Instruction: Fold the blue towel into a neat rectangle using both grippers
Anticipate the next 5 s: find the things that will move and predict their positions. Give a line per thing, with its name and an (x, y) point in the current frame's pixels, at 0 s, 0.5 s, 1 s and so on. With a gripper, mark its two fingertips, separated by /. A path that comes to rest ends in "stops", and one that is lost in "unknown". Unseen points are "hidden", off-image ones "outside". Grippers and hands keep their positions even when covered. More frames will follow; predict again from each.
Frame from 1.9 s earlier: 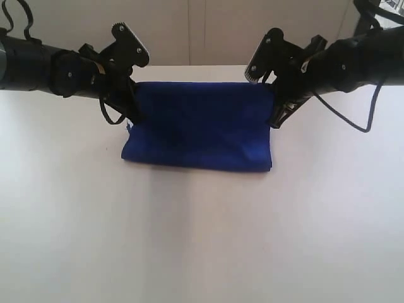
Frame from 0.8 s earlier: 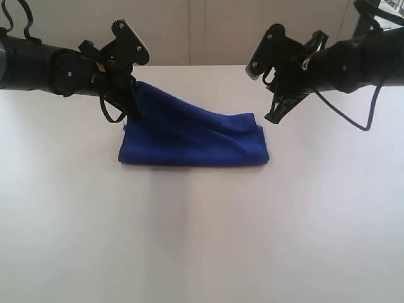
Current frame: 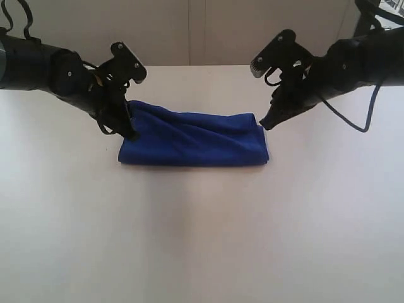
blue towel: (192, 138) (192, 138) (192, 138) (192, 138) (192, 138) (191, 143) (185, 148) (182, 151) stops
robot's left gripper: (127, 111)/(133, 118) (110, 127)/(112, 128) (85, 139)/(88, 140) (123, 135)/(125, 135) (139, 137)/(141, 137) (136, 153)/(138, 154) (126, 162)/(127, 162) (123, 155)/(125, 156) stops
robot's right gripper: (272, 106)/(280, 98) (291, 126)/(292, 126) (311, 141)/(311, 141) (277, 147)/(277, 147) (251, 141)/(251, 141) (250, 162)/(250, 162) (261, 160)/(261, 160) (242, 130)/(242, 130) (235, 141)/(235, 141) (238, 128)/(238, 128) (231, 115)/(231, 115)

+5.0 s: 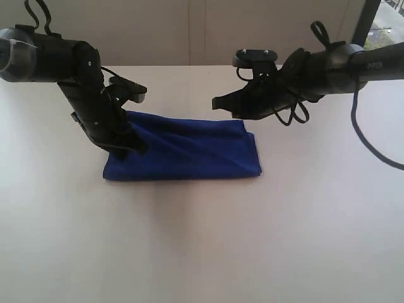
blue towel: (181, 149) (181, 149) (181, 149) (181, 149) (181, 149) (181, 149) (181, 149) (181, 148) (183, 148) (185, 151) (184, 159)
robot's left gripper: (123, 156)/(125, 157) (121, 155)/(122, 156) (105, 108)/(107, 109) (121, 103)/(127, 111) (123, 104)/(130, 119) (124, 101)/(131, 117) (126, 111)/(131, 124) (126, 109)/(127, 110) (115, 105)/(116, 106) (119, 113)/(121, 115) (110, 134)/(112, 135)
robot's right gripper: (231, 115)/(231, 115) (232, 120)/(232, 120) (243, 123)/(243, 123) (242, 133)/(246, 120) (242, 142)/(244, 124) (235, 143)/(236, 125) (235, 139)/(236, 133) (236, 124)/(236, 124) (240, 107)/(241, 106) (265, 125)/(265, 124) (267, 168)/(267, 167)

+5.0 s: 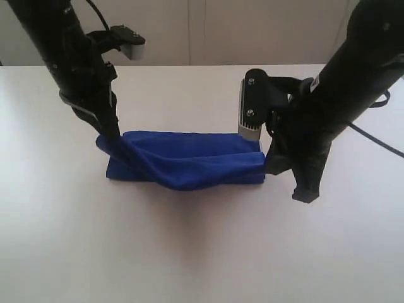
blue towel: (184, 159) (183, 186) (183, 183) (183, 178) (184, 170) (186, 157) (184, 153) (184, 152) (184, 157) stops
robot's left gripper: (110, 134)/(112, 135) (84, 195)/(85, 196) (96, 194)/(97, 196) (110, 138)/(111, 139) (112, 130)/(113, 132) (116, 111)/(118, 113) (124, 104)/(126, 105) (126, 108)/(128, 110) (118, 102)/(134, 114) (118, 123)/(121, 125) (116, 144)/(118, 145)
robot's right gripper: (267, 168)/(267, 167) (272, 204)/(272, 203) (266, 189)/(266, 188) (274, 148)/(275, 148) (268, 134)/(268, 133) (264, 125)/(265, 124) (257, 121)/(257, 121) (257, 115)/(257, 114) (252, 120)/(260, 104) (263, 125)/(267, 119) (263, 138)/(263, 138)

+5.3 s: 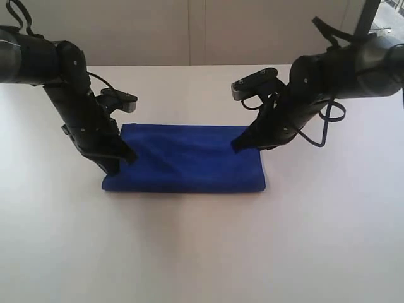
robot's left gripper: (114, 171)/(116, 172) (114, 172)/(116, 173) (113, 175)/(115, 176) (113, 181)/(115, 181) (113, 183)/(115, 183) (112, 185)/(114, 186) (113, 184)/(115, 184) (106, 145)/(108, 145) (69, 115)/(72, 116) outside/(2, 120) outside
robot's right gripper: (257, 147)/(257, 146) (255, 156)/(255, 156) (254, 152)/(254, 152) (253, 151)/(254, 151) (253, 151)/(254, 151) (252, 154)/(252, 154) (251, 153)/(251, 153) (257, 130)/(257, 130) (280, 116)/(280, 116) (327, 113)/(327, 113) (371, 90)/(371, 90)

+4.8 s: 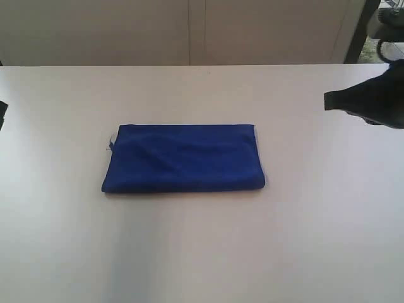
robot's right gripper: (349, 106)/(350, 106) outside outside stops

